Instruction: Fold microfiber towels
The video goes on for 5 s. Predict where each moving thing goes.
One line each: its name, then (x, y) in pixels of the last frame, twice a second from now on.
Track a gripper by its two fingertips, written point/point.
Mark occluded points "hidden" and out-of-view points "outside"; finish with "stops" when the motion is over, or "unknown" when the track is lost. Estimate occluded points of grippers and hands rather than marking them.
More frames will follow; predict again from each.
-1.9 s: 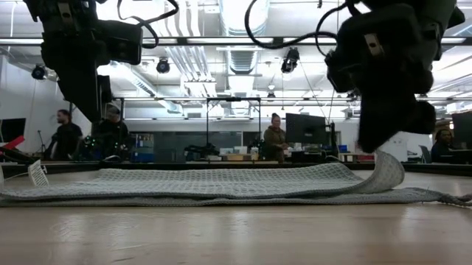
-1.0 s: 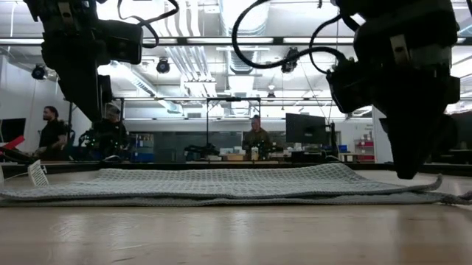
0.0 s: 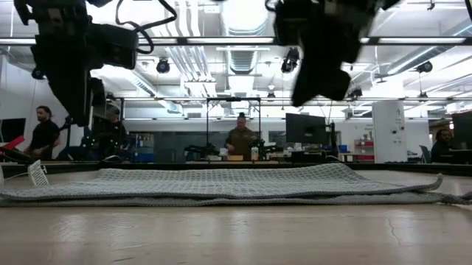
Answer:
robot's left gripper: (82, 123)/(79, 115) (132, 102)/(129, 97) (135, 114)/(134, 109) (125, 121)/(122, 117) (117, 135)/(110, 131) (107, 160)/(97, 158) (115, 165)/(108, 164) (119, 166)/(112, 164) (114, 169)/(108, 167) (109, 180)/(103, 178) (117, 178)/(111, 177)
robot's right gripper: (295, 100)/(295, 105) (279, 93)/(280, 96) (276, 102)/(278, 104) (286, 115)/(287, 116) (285, 116)/(287, 118) (286, 117)/(287, 118) (287, 119)/(288, 120) stops

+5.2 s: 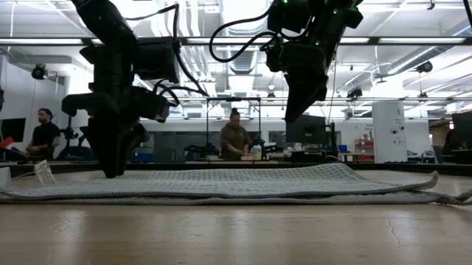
robot's left gripper: (116, 178)/(111, 177) (112, 178)/(112, 178) (121, 171)/(121, 171) (113, 173)/(113, 173) (125, 163)/(123, 163) (125, 161)/(122, 161) (127, 160)/(125, 160) (125, 161)/(124, 161) (125, 161)/(123, 161) (123, 161)/(122, 161) (127, 161)/(124, 161)
robot's right gripper: (287, 121)/(288, 122) (288, 121)/(289, 122) (289, 121)/(290, 122) (294, 127)/(295, 128) (295, 128)/(296, 129) (296, 128)/(297, 129) (296, 128)/(296, 129) (295, 128)/(296, 129) (296, 128)/(296, 129) (308, 133)/(309, 133) (305, 120)/(305, 120)

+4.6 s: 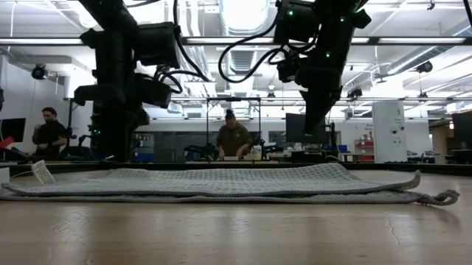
robot's left gripper: (123, 161)/(121, 161) (127, 161)/(124, 161) (135, 160)/(133, 160) (142, 158)/(141, 158) (143, 158)/(141, 158) (142, 158)/(141, 158) (140, 159)/(137, 159) (138, 159)/(133, 159) (142, 159)/(132, 159) (142, 159)/(133, 159) (143, 158)/(137, 158)
robot's right gripper: (308, 133)/(309, 133) (303, 110)/(303, 110) (293, 74)/(293, 75) (299, 82)/(299, 83) stops

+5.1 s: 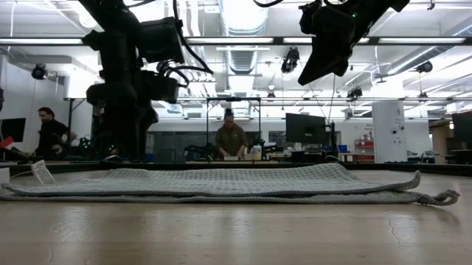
robot's left gripper: (140, 159)/(134, 159) (119, 173)/(109, 173) (115, 179)/(104, 179) (119, 178)/(109, 178) (118, 178)/(109, 178) (116, 178)/(109, 179) (112, 178)/(111, 178) stops
robot's right gripper: (300, 82)/(300, 83) (299, 82)/(300, 83) (299, 82)/(300, 83) (301, 85)/(301, 86) (303, 100)/(303, 101) (310, 144)/(310, 145) (308, 140)/(308, 141) stops

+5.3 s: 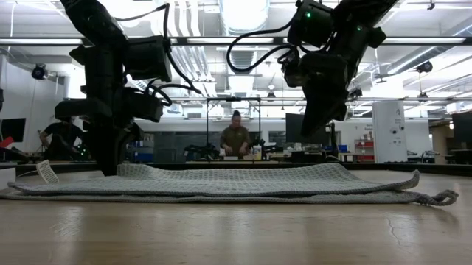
robot's right gripper: (303, 136)/(304, 137) (302, 132)/(305, 138) (312, 147)/(316, 152) (316, 158)/(319, 164) (323, 171)/(325, 176) (324, 175)/(325, 178) stops

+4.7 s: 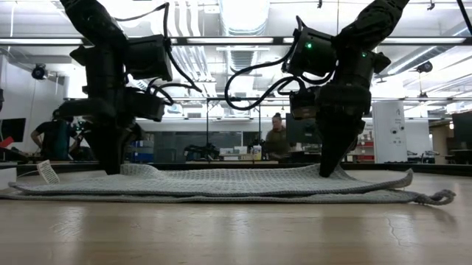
gray waffle-weave towel: (221, 183) (221, 183) (221, 182) (224, 175) (224, 166) (222, 159) (222, 158) (222, 157) (222, 159) (222, 164) (221, 172)
robot's left gripper: (116, 178)/(115, 178) (130, 175)/(129, 175) (134, 164)/(133, 164) (122, 153)/(121, 153) (116, 132)/(115, 132) (97, 127)/(95, 126) (93, 123)/(92, 122) (80, 121)/(78, 120) (62, 138)/(60, 137) (65, 142)/(63, 142) (66, 147)/(64, 146)
robot's right gripper: (323, 176)/(323, 176) (322, 176)/(322, 176) (319, 175)/(319, 175) (313, 145)/(313, 145) (321, 129)/(321, 129) (335, 128)/(335, 128) (340, 126)/(340, 126) (350, 123)/(350, 123) (351, 120)/(351, 120) (345, 124)/(345, 124) (350, 142)/(350, 142)

